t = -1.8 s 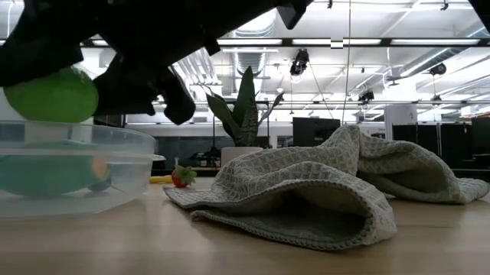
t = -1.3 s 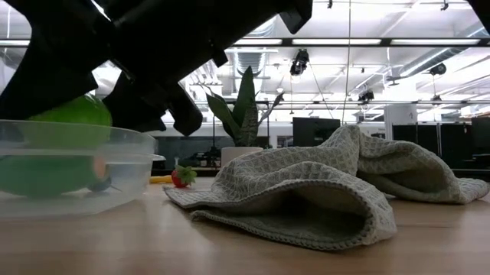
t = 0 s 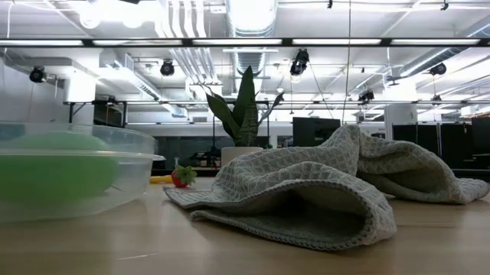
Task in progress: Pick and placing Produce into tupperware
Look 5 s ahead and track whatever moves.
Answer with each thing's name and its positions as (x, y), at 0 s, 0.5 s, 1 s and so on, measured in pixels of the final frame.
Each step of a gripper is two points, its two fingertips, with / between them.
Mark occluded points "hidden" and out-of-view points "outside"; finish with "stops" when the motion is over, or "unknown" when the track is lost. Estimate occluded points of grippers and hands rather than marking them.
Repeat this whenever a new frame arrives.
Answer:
robot's left gripper: (137, 0)/(137, 0) (138, 3)/(138, 2) (150, 3)/(150, 3) stops
robot's right gripper: outside outside/(340, 6) (371, 84)/(374, 86) (344, 129)/(355, 130) (367, 152)/(356, 147) (366, 179)/(350, 171) (367, 182)/(352, 177) (367, 182)/(354, 179) (361, 181)/(359, 180) (363, 171)/(363, 171) (325, 104)/(324, 104)

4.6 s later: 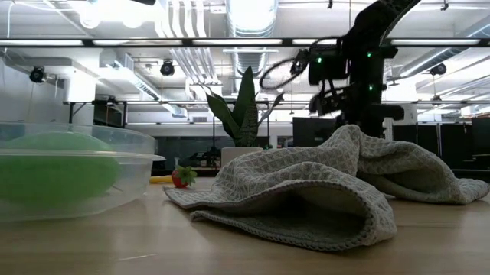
robot's left gripper: (152, 2)/(152, 2) (152, 2)/(152, 2) outside outside outside outside outside outside outside stops
robot's right gripper: (359, 164)/(359, 164) (312, 82)/(312, 83) (251, 21)/(251, 21) (241, 8)/(241, 8) outside stops

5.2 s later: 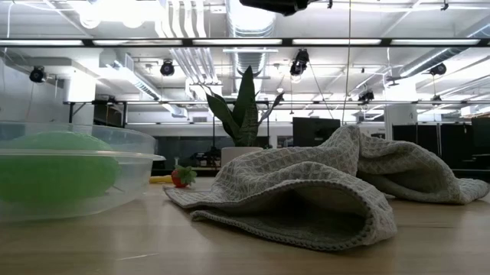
dark red grape: hidden (230, 2) (182, 34) (149, 76) (133, 118) (126, 160) (125, 186) stops
robot's left gripper: outside outside (185, 19)/(185, 19) (143, 75)/(143, 75) (131, 128)/(131, 128) (143, 93)/(134, 83) (170, 81)/(161, 61) (205, 33)/(199, 19) (206, 21)/(206, 18) (198, 10)/(199, 8) (187, 32)/(188, 34)
robot's right gripper: outside/(240, 5) (269, 4)/(267, 12) (280, 26)/(278, 34) (281, 28)/(279, 36) (282, 30)/(280, 39) (282, 30)/(280, 40) (284, 32)/(282, 42) (284, 33)/(282, 43) (285, 35)/(281, 41) (298, 56)/(295, 60) (307, 76)/(307, 76)

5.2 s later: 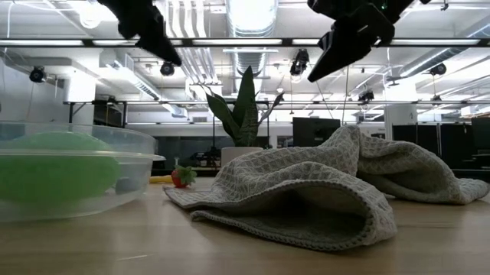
small yellow banana: (158, 180) (158, 180) (158, 180) (158, 180) (157, 177) (157, 167) (157, 125) (145, 84) (124, 113) (111, 140) (109, 162)
robot's left gripper: (179, 57)/(179, 60) (171, 113)/(170, 112) (160, 165)/(157, 166) (163, 178)/(159, 180) (159, 178)/(158, 179) (149, 169)/(149, 169) (152, 127)/(152, 127) (133, 77)/(133, 77) (103, 118)/(103, 118) (110, 127)/(101, 124) (160, 118)/(147, 120)

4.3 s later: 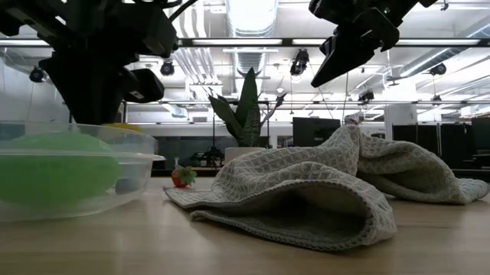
small yellow banana: (112, 131) (110, 153) (108, 176) (107, 180) stops
robot's left gripper: (101, 132)/(98, 131) (121, 124)/(105, 119) (189, 124)/(181, 127) (198, 137)/(187, 141) (197, 162)/(183, 169) (201, 162)/(187, 169) (199, 163)/(190, 168) (195, 171)/(187, 175) (195, 174)/(186, 178) (192, 171)/(184, 175) (186, 172)/(178, 175)

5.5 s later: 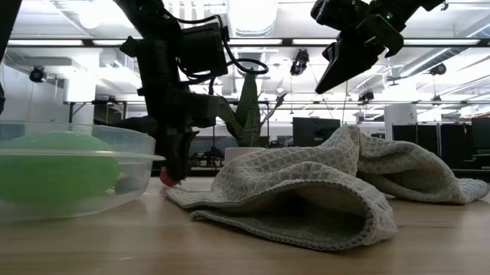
red strawberry: (171, 176) (175, 161) (178, 118) (149, 76) (115, 99) (121, 137) (130, 175) stops
robot's left gripper: (181, 174)/(181, 174) (186, 156)/(186, 156) (187, 113)/(187, 113) (163, 55)/(163, 55) (130, 88)/(130, 88) (125, 125)/(125, 125) (165, 119)/(152, 123) (223, 123)/(220, 122) (229, 155)/(226, 160) (235, 169)/(232, 173) (233, 178)/(230, 182)
robot's right gripper: (317, 93)/(317, 93) (317, 93)/(317, 93) (317, 93)/(317, 93) (317, 93)/(317, 93) (317, 93)/(317, 93) (316, 92)/(316, 92) (316, 92)/(316, 92) (317, 93)/(317, 93) (321, 99)/(321, 99) (327, 104)/(327, 104) (327, 104)/(327, 104)

